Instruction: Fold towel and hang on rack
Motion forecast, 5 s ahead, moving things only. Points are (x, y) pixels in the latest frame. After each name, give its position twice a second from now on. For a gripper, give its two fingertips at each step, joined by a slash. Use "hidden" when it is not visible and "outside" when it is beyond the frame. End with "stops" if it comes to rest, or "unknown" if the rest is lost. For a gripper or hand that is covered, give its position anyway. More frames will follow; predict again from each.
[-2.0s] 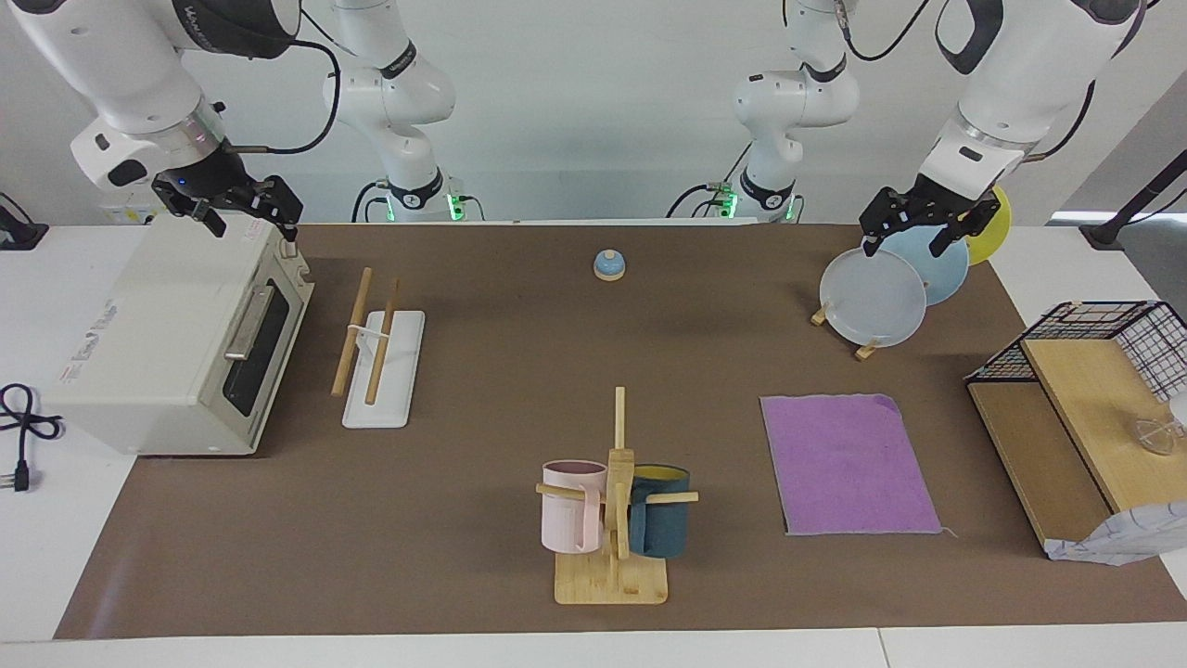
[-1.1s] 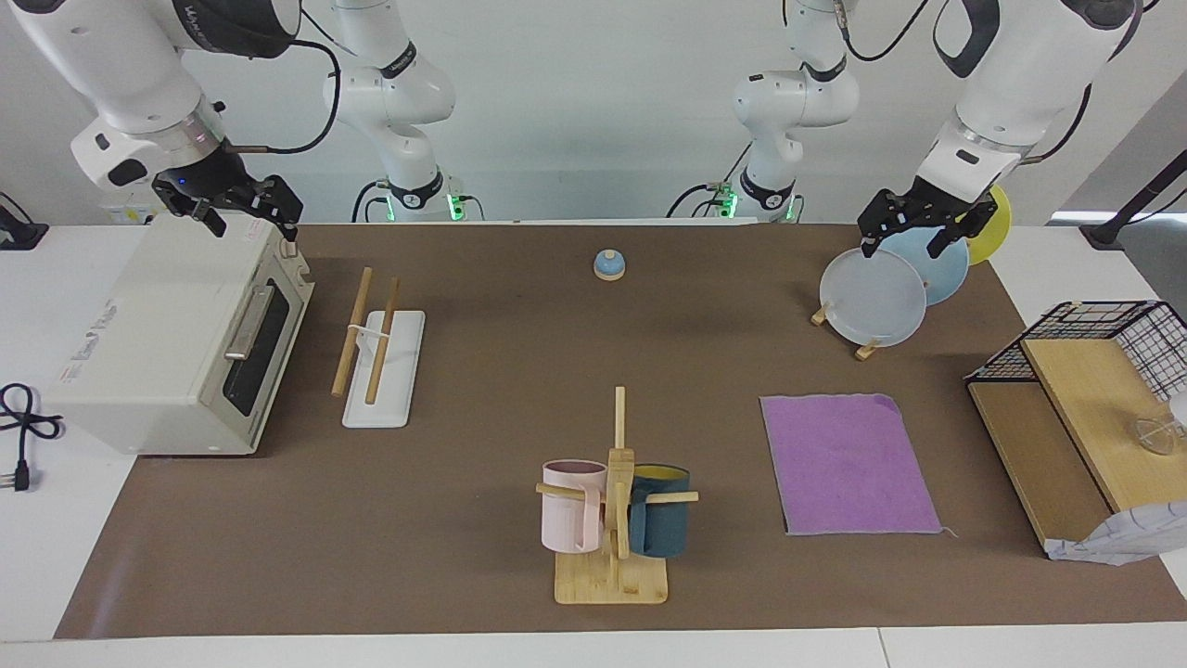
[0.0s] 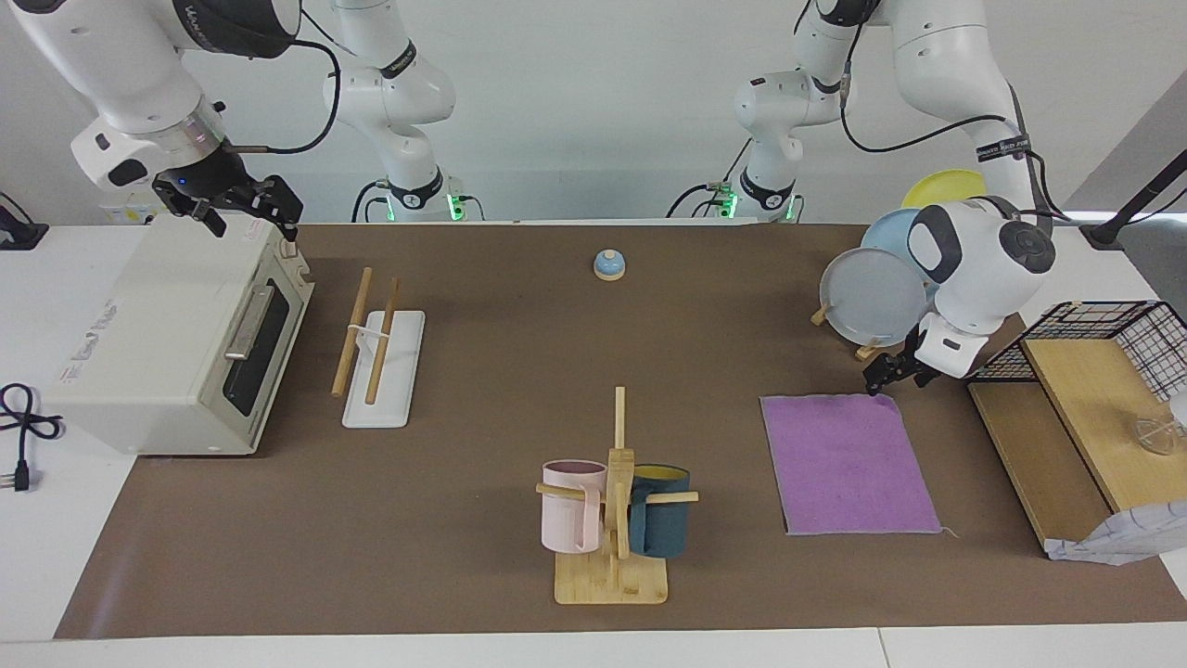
purple and grey towel: (849, 462) (849, 462) (849, 462) (849, 462) (849, 462) (851, 464) (807, 457) (796, 453) stops
robot's left gripper: (875, 393)/(919, 385) (873, 400)/(909, 392) (880, 401)/(895, 398) (888, 400)/(889, 400) (892, 404)/(893, 404) (886, 397)/(887, 397) (782, 382)/(783, 382) (760, 378)/(777, 382) (766, 383)/(820, 390) (803, 404)/(850, 413) (790, 414)/(834, 422)

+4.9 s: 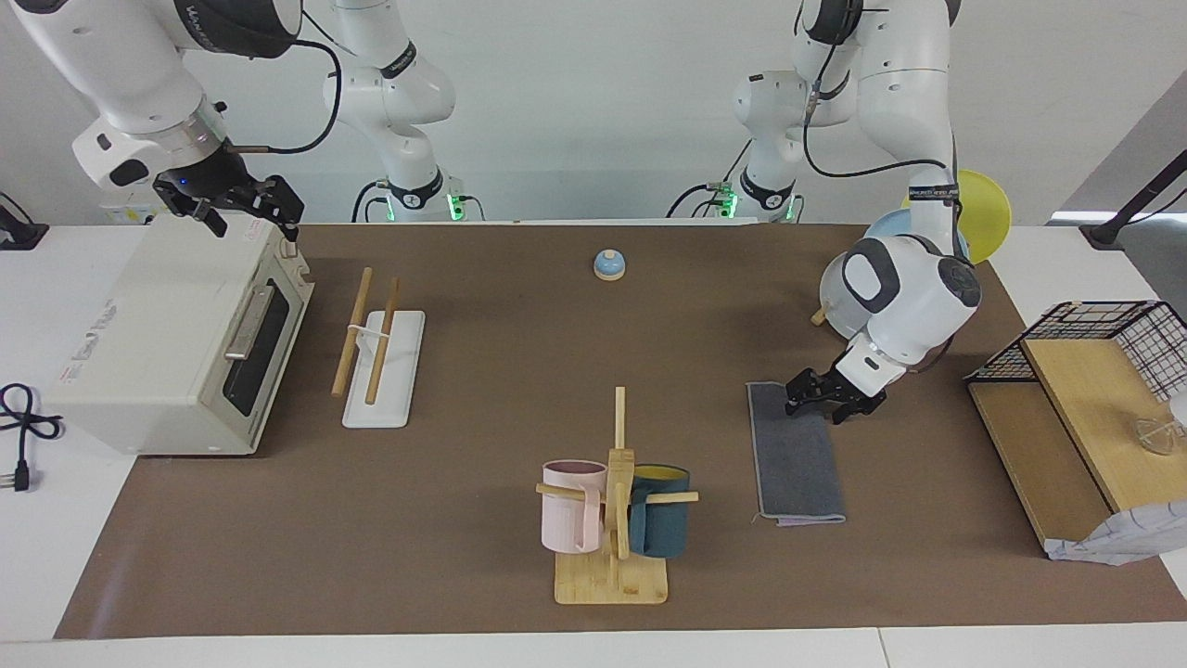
purple and grey towel: (796, 453) (796, 453) (796, 453) (799, 454) (773, 406) (725, 356) (648, 307) (588, 292) (563, 282) stops
robot's left gripper: (791, 414)/(835, 422) (793, 417)/(825, 423) (796, 417)/(816, 421) (806, 419)/(808, 419) (798, 392)/(800, 392) (732, 339)/(733, 338) (661, 284)/(661, 282) (587, 268)/(586, 266) (575, 262)/(574, 260) stops
robot's right gripper: (221, 228)/(289, 233) (221, 228)/(289, 233) (221, 228)/(289, 233) (221, 228)/(289, 233) (221, 228)/(289, 233) (234, 231)/(301, 234) (345, 263)/(391, 257) (448, 237)/(468, 255) (474, 229)/(487, 257) (499, 235)/(508, 264) (529, 256)/(536, 288)

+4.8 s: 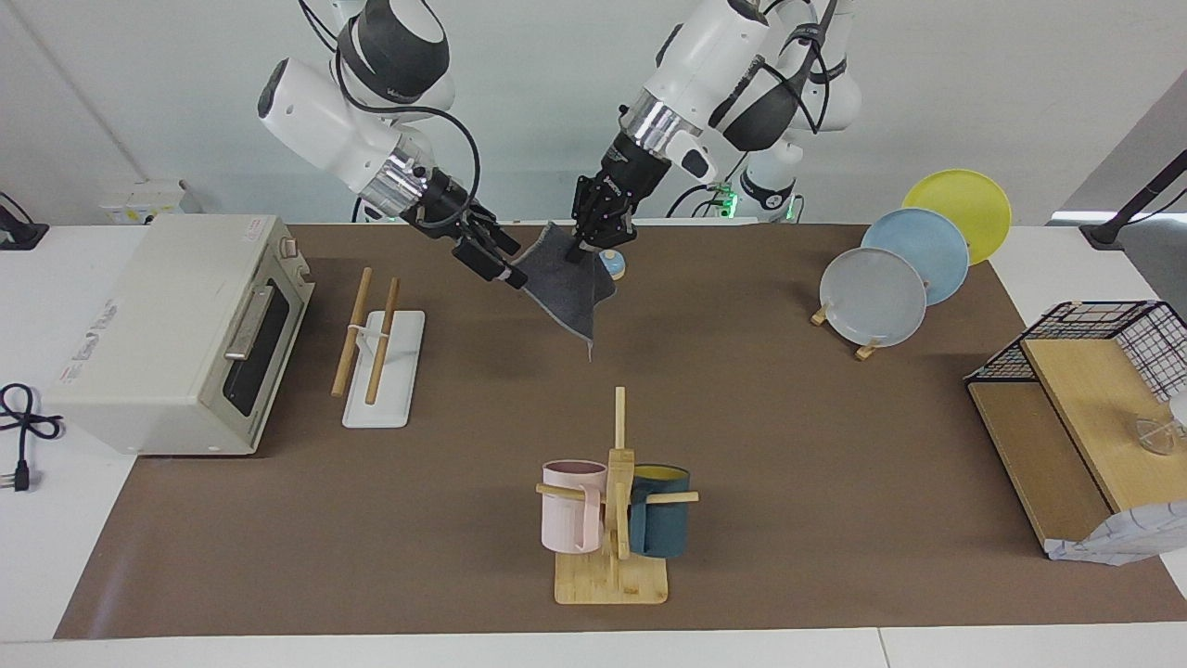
purple and grey towel: (566, 282) (566, 282) (564, 283) (560, 283) (501, 308) (437, 318) (407, 322) (383, 325) (367, 324) (371, 326) (380, 328)
robot's left gripper: (571, 260)/(570, 259) (571, 261)/(570, 259) (571, 261)/(570, 259) (575, 266)/(566, 253) (614, 287)/(592, 251) (734, 335)/(725, 301) (799, 338)/(811, 314) (852, 318)/(902, 305) (859, 284)/(917, 279) stops
robot's right gripper: (514, 249)/(522, 281) (551, 268)/(556, 287) (554, 278)/(554, 278) (555, 275)/(555, 275) (504, 278)/(505, 278) (424, 291)/(425, 291) (377, 298)/(378, 298) (328, 311)/(330, 311) (307, 313)/(309, 313) (302, 312)/(314, 311) (276, 309)/(332, 300)

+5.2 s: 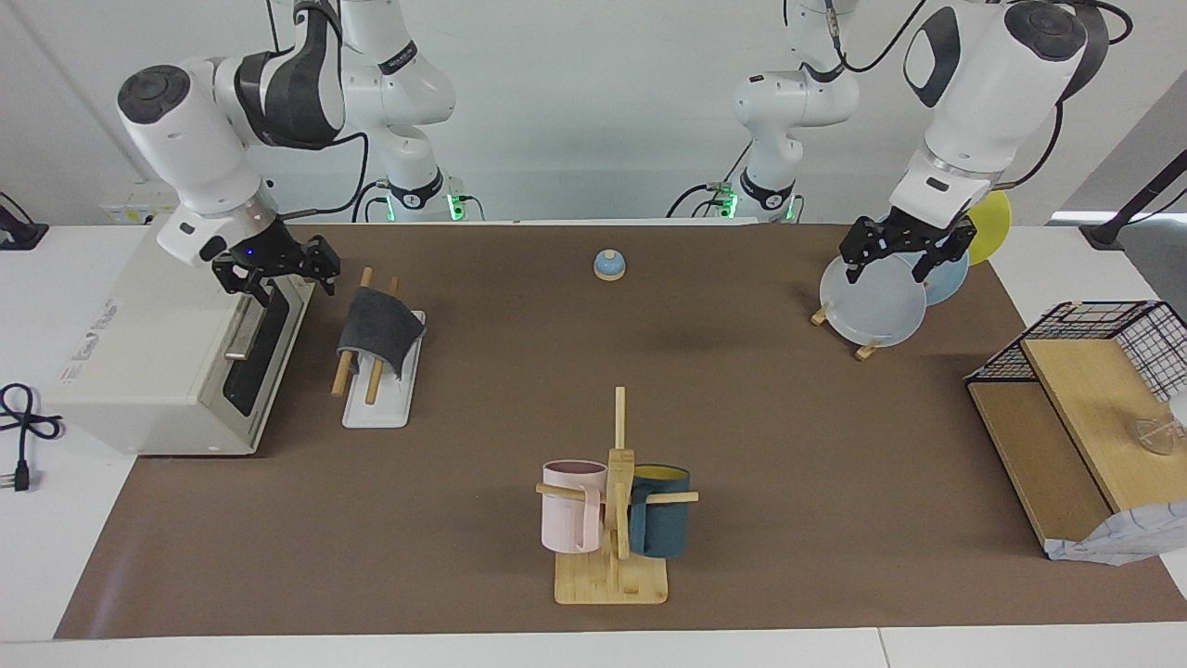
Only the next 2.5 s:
robot's right gripper: (264, 297)/(324, 287) (224, 247)/(294, 237) (272, 243)/(339, 232) (261, 247)/(329, 240) stops

